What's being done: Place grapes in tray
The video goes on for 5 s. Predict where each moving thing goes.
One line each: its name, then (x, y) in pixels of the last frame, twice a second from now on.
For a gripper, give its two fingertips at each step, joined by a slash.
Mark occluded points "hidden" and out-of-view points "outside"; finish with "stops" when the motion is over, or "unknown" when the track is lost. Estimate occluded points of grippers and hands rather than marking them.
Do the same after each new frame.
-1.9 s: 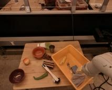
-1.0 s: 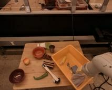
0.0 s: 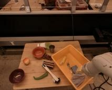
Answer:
robot's right gripper: (85, 78)/(75, 72) (85, 78)/(75, 72) (86, 78)/(75, 72) (82, 69)/(73, 63) (77, 57)/(69, 51) (77, 57)/(70, 51) (68, 58)/(63, 51) (60, 58)/(58, 50) (60, 53)/(60, 45) (55, 52)/(55, 44) (48, 54)/(49, 46)

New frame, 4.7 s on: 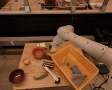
bunch of dark red grapes: (47, 57) (47, 57) (47, 57) (47, 57) (47, 57) (47, 57) (47, 57) (47, 57) (49, 55) (54, 50) (65, 47)
black and white scrub brush: (48, 65) (48, 65) (48, 65) (48, 65) (48, 65) (48, 65) (48, 64) (48, 62) stops
robot's right gripper: (51, 52)/(51, 45) (48, 56)/(49, 46) (47, 58)/(49, 48) (45, 59)/(48, 49) (44, 60)/(46, 51) (44, 61)/(46, 52) (44, 60)/(45, 54) (45, 57)/(45, 55) (47, 55)/(47, 53) (52, 49)/(52, 47) (65, 46)/(65, 44)

